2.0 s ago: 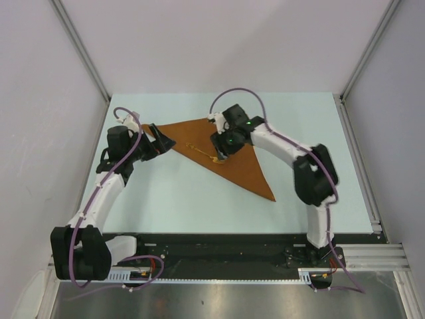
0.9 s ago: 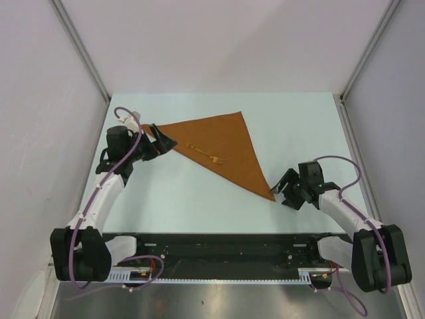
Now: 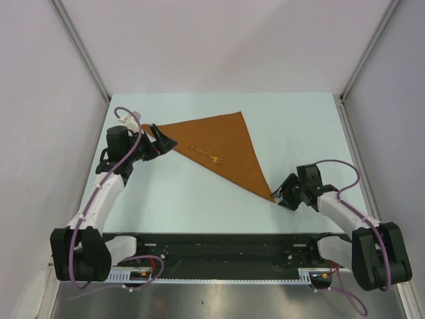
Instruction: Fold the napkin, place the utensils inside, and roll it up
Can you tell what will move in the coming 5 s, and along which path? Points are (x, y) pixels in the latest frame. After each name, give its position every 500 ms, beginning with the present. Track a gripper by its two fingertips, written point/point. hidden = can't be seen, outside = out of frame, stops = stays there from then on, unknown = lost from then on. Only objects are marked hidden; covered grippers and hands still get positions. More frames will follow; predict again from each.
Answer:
brown cloth napkin: (219, 146) (219, 146) (219, 146) (221, 147) (219, 145) (214, 141) (212, 140) stops
robot's right gripper: (271, 195)/(278, 202) (271, 198)/(276, 202) (270, 199)/(272, 200) (277, 198)/(277, 198) (264, 169)/(264, 169) (227, 145)/(227, 145) (208, 138)/(208, 138) (200, 134)/(200, 134) (195, 137)/(195, 137) (191, 139)/(191, 139) (190, 143)/(190, 143)

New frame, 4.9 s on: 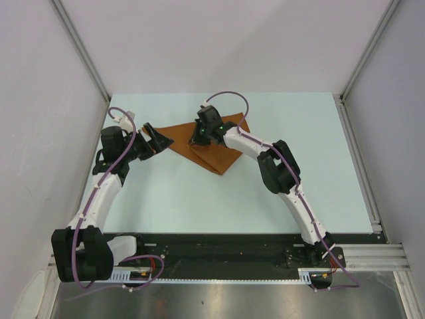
robot's left gripper: (158, 148)/(172, 140) (158, 149)/(172, 141) (153, 154)/(166, 143) (152, 154)/(160, 143) (148, 152)/(153, 143) (148, 141)/(153, 133) (148, 135)/(152, 129) (150, 134)/(151, 133) (158, 126)/(158, 126) (188, 123)/(188, 123) (210, 144)/(210, 144)
robot's right gripper: (190, 143)/(190, 143) (183, 144)/(193, 146) (190, 132)/(204, 133) (228, 126)/(242, 128) (240, 131)/(254, 134) (248, 132)/(260, 135) (253, 130)/(265, 134) (256, 129)/(267, 133) (257, 132)/(269, 136) (257, 138)/(269, 141) (255, 143)/(268, 146)

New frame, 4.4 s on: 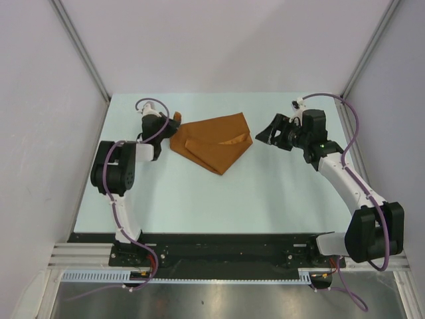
robot's left gripper: (179, 122)/(179, 122) (207, 138)/(207, 138) (215, 154)/(215, 154) (218, 162)/(218, 162) (215, 166)/(227, 172) (188, 135)/(203, 135) (183, 145)/(194, 139) (182, 143)/(192, 138) (186, 152)/(194, 148) (180, 156)/(190, 150) (182, 156)/(191, 151)
robot's right gripper: (257, 137)/(269, 141) (256, 141)/(269, 145) (253, 144)/(266, 148) (251, 146)/(264, 150) (243, 156)/(255, 161) (235, 160)/(244, 165) (237, 155)/(242, 159) (239, 149)/(240, 150) (239, 145)/(243, 147) (239, 149)/(245, 153) (224, 162)/(234, 167)

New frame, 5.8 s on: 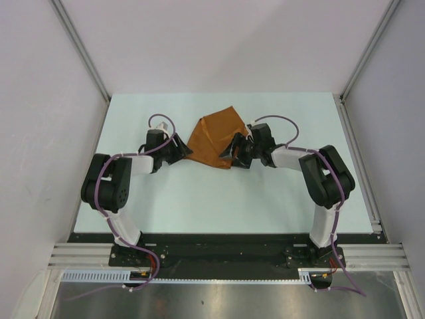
brown cloth napkin: (217, 140) (217, 140) (217, 140) (218, 142) (224, 159) (230, 175) stops
robot's left gripper: (183, 157)/(192, 152) (183, 157)/(192, 152) (183, 157)/(192, 152) (181, 160)/(190, 155) (180, 177)/(189, 172) (190, 192)/(197, 188) (190, 197)/(198, 192) (194, 199)/(201, 194) (197, 200)/(201, 197) (201, 194)/(201, 194) (202, 192)/(202, 192)
robot's right gripper: (220, 157)/(230, 163) (223, 161)/(231, 166) (228, 165)/(229, 166) (228, 167)/(228, 167) (238, 188)/(238, 188) (246, 207)/(246, 207) (246, 207)/(246, 207) (246, 208)/(246, 208) (246, 208)/(246, 208) (245, 207)/(248, 208) (229, 185)/(245, 181)

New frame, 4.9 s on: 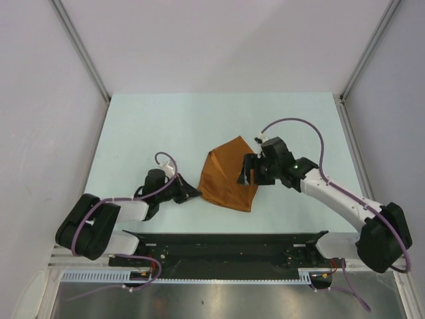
robot's left gripper: (201, 192)/(201, 192) (201, 195)/(201, 195) (200, 195)/(200, 195) (200, 194)/(200, 194) (200, 194)/(200, 194) (189, 190)/(198, 183) (180, 190)/(193, 186) (189, 203)/(201, 201) (203, 201)/(212, 197) (206, 188)/(216, 184) (199, 182)/(211, 180)
robot's right gripper: (238, 182)/(253, 182) (209, 209)/(223, 196) (203, 205)/(215, 192) (214, 196)/(226, 187) (222, 198)/(224, 196) (219, 198)/(219, 198) (215, 202)/(215, 202) stops

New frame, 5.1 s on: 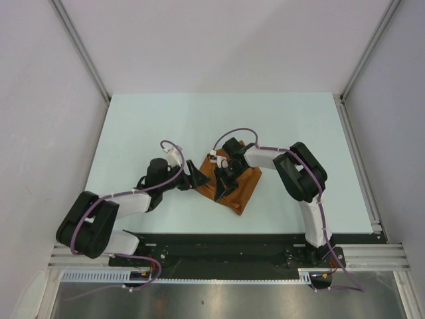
robot's left gripper: (198, 180)/(210, 178) (190, 184)/(204, 185) (190, 185)/(202, 185) (194, 181)/(202, 182) (198, 181)/(201, 181) stops
robot's right gripper: (216, 201)/(216, 201) (216, 201)/(216, 201) (217, 201)/(217, 201) (217, 200)/(217, 200) (217, 200)/(217, 200) (218, 191)/(225, 192) (224, 188)/(235, 182) (227, 202)/(235, 195) (232, 206)/(235, 203) (231, 205)/(231, 205) (234, 204)/(235, 204)

